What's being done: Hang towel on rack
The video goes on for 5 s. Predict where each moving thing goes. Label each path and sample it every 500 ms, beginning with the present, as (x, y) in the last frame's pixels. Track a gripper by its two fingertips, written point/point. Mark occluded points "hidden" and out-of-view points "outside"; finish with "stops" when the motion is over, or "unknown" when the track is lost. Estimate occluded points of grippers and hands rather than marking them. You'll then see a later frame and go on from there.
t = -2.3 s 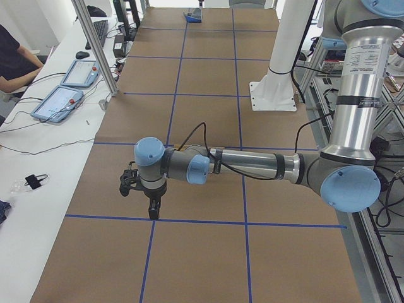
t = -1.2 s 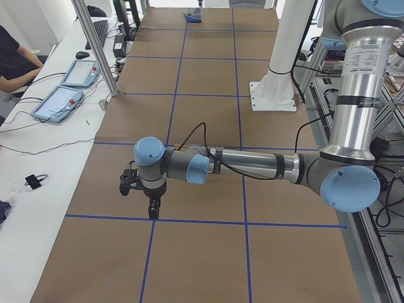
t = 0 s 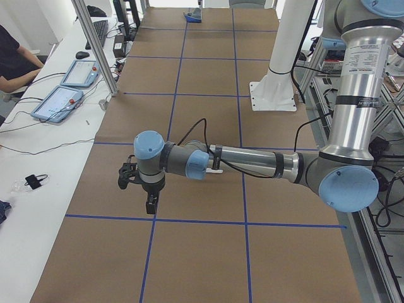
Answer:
robot's left gripper: (154, 211)/(158, 190) (154, 211)/(158, 190) (152, 210)/(157, 188) (150, 208)/(155, 187) (149, 206)/(153, 185) (148, 205)/(153, 184) stops
robot's right gripper: (200, 5)/(202, 1) (198, 4)/outside (198, 5)/(200, 1) (199, 9)/(200, 4) (197, 11)/(198, 6) (196, 15)/(197, 9) (194, 17)/(194, 12) (195, 20)/(196, 15) (197, 21)/(197, 16) (197, 21)/(197, 20) (193, 20)/(193, 20)

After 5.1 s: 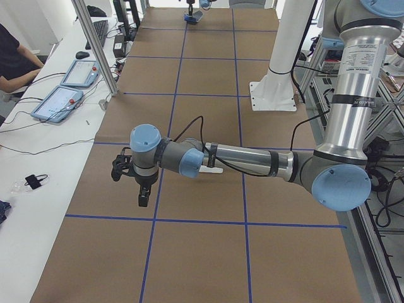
blue towel: (193, 17) (183, 21) (180, 26) (178, 32) (177, 36) (179, 39) (181, 42) (180, 45) (180, 47) stops
robot's left gripper: (145, 204)/(150, 183) (138, 195)/(143, 175) (133, 174)/(136, 155) (138, 143)/(138, 125) (151, 114)/(146, 98) (163, 91)/(153, 78) (172, 78)/(161, 66) (180, 70)/(169, 59) (184, 63)/(172, 53) (187, 60)/(175, 51) (189, 56)/(175, 48)
robot's right gripper: (192, 20)/(192, 20) (180, 13)/(180, 13) (176, 12)/(176, 12) (177, 14)/(177, 14) (178, 16)/(178, 16) (176, 18)/(177, 18) (179, 29)/(179, 29) (182, 32)/(182, 32) (181, 31)/(181, 31) (179, 29)/(179, 29) (178, 27)/(178, 27)

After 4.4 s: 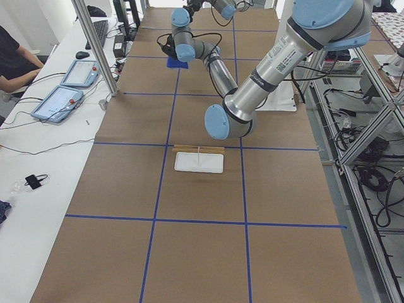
blue towel: (179, 49) (178, 49) (177, 48) (178, 49) (179, 49) (179, 51) (178, 55) (175, 60) (172, 66) (169, 74) (166, 81)
robot's left gripper: (187, 60)/(174, 51) (188, 57)/(175, 49) (189, 55)/(175, 47) (189, 54)/(175, 46) (190, 53)/(176, 46) (183, 52)/(180, 50) (179, 51)/(179, 51) (175, 49)/(174, 49) (176, 54)/(175, 54) (172, 61)/(172, 61) (160, 76)/(159, 75)
robot's right gripper: (180, 29)/(180, 29) (178, 27)/(178, 27) (178, 27)/(178, 27) (179, 28)/(179, 28) (180, 28)/(180, 29) (180, 29)/(180, 29) (181, 29)/(182, 31) (186, 28)/(187, 32) (177, 28)/(177, 28) (172, 23)/(173, 23) (167, 19)/(169, 19)

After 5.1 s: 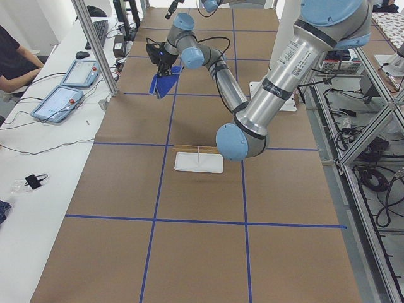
blue towel: (165, 82) (170, 92) (176, 103) (189, 113) (201, 124) (200, 133) (196, 142) (195, 149) (196, 154) (196, 157) hidden
robot's left gripper: (159, 77)/(158, 77) (159, 82)/(159, 82) (169, 97)/(169, 96) (183, 105)/(183, 105) (195, 117)/(195, 117) (197, 134)/(197, 133) (186, 148)/(186, 147) (184, 149)/(184, 149) (180, 154)/(186, 146) (174, 163)/(182, 149) (162, 177)/(167, 158)
robot's right gripper: (167, 19)/(168, 19) (163, 16)/(164, 14) (165, 13)/(164, 11) (173, 11)/(173, 8) (183, 14)/(182, 10) (187, 13)/(187, 8) (188, 13)/(188, 8) (188, 13)/(188, 8) (189, 13)/(189, 8) stops

